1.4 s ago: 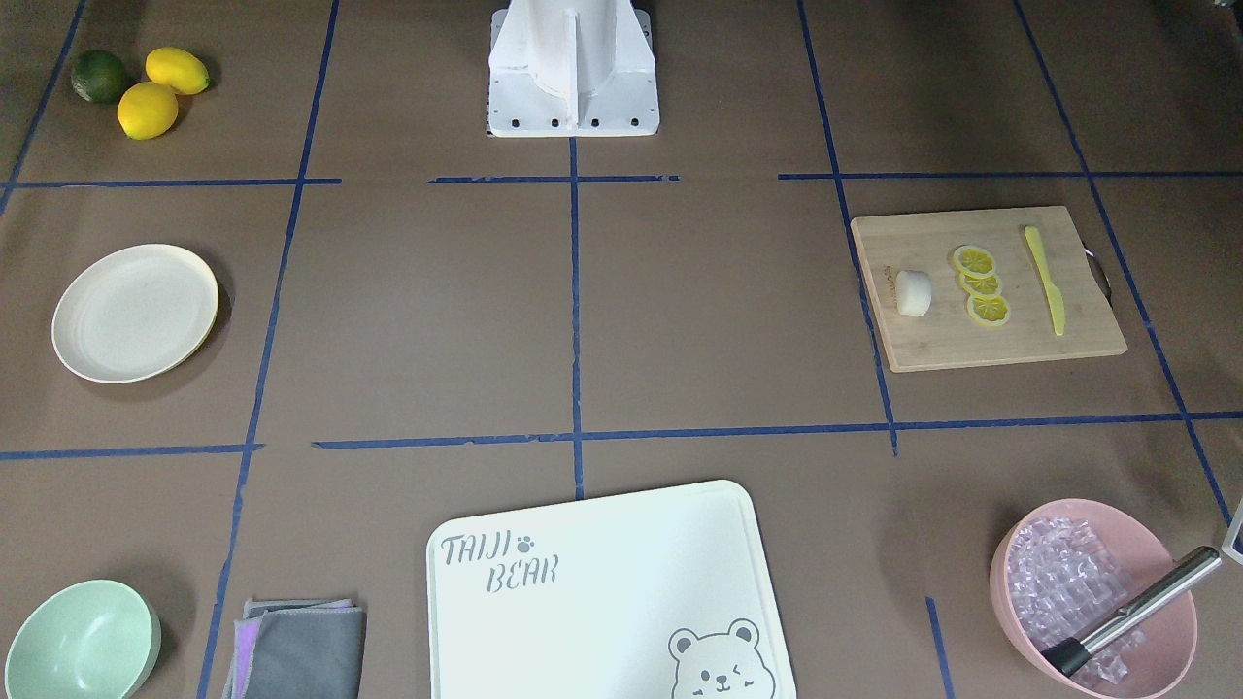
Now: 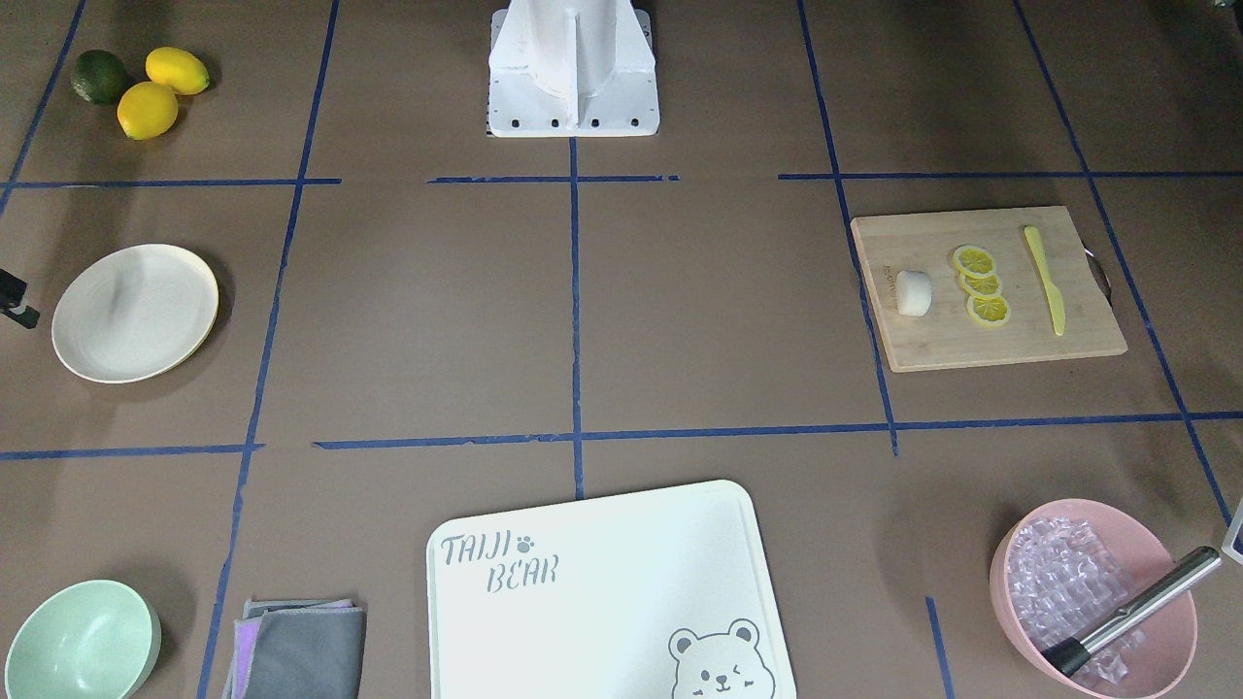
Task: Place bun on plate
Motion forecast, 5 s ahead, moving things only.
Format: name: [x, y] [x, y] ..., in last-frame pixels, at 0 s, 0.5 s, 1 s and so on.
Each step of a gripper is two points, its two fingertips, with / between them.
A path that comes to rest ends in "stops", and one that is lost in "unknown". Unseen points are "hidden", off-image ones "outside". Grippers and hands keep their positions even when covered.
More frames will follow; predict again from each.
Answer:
round white plate: [134, 313] [138, 313] [142, 313] [204, 318] [329, 330] [429, 321] [524, 307] [592, 297] stops
robot's right gripper: [34, 323]/outside [93, 319]/[28, 326] [85, 319]/[48, 323] [97, 323]/[94, 324] [236, 339]/[233, 339] [458, 326]/[455, 327] [524, 298]/[521, 299] [529, 288]/[504, 290] [408, 325]/[329, 328] [51, 364]/outside outside

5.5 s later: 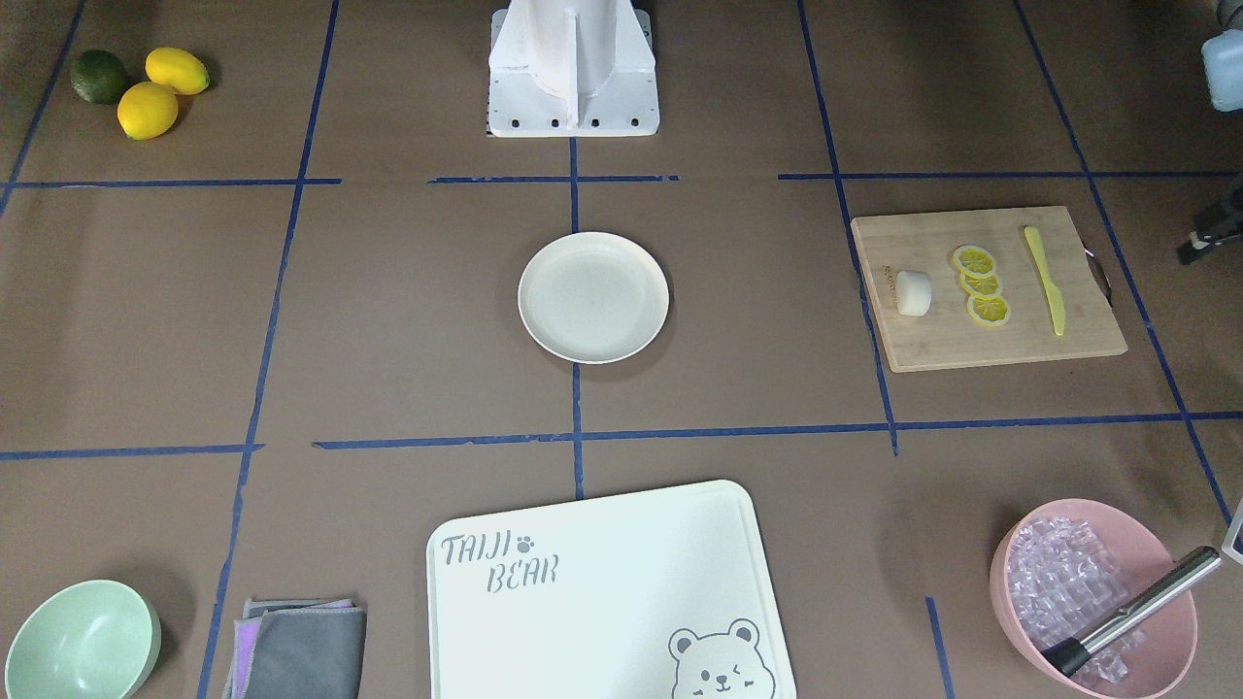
small white bun: [913, 291] [913, 291] [913, 291] [913, 291] [908, 292] [900, 293] [809, 292] [660, 296] [616, 293] [616, 286] [616, 282]
robot's left gripper: outside/[1185, 260] [1071, 284]/[1004, 279] [942, 284]/[880, 279] [923, 285]/[868, 281] [920, 286]/[874, 283] [900, 287]/[893, 287] [828, 285]/[823, 285] [643, 290]/[638, 290] [594, 281]/[588, 282] [619, 271]/[565, 276] [686, 279]/[618, 281]

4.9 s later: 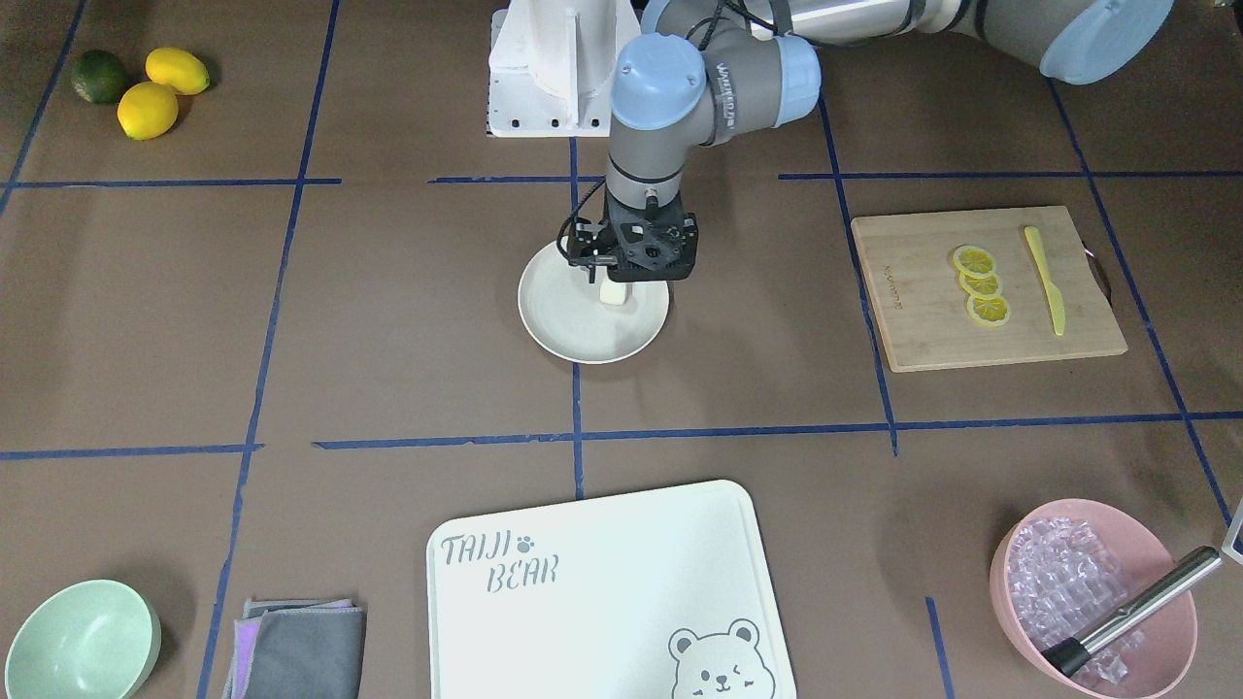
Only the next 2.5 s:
robot's left gripper: [661, 276]/[594, 279] [844, 310]/[772, 300] [1164, 325]/[1081, 304] outside outside outside

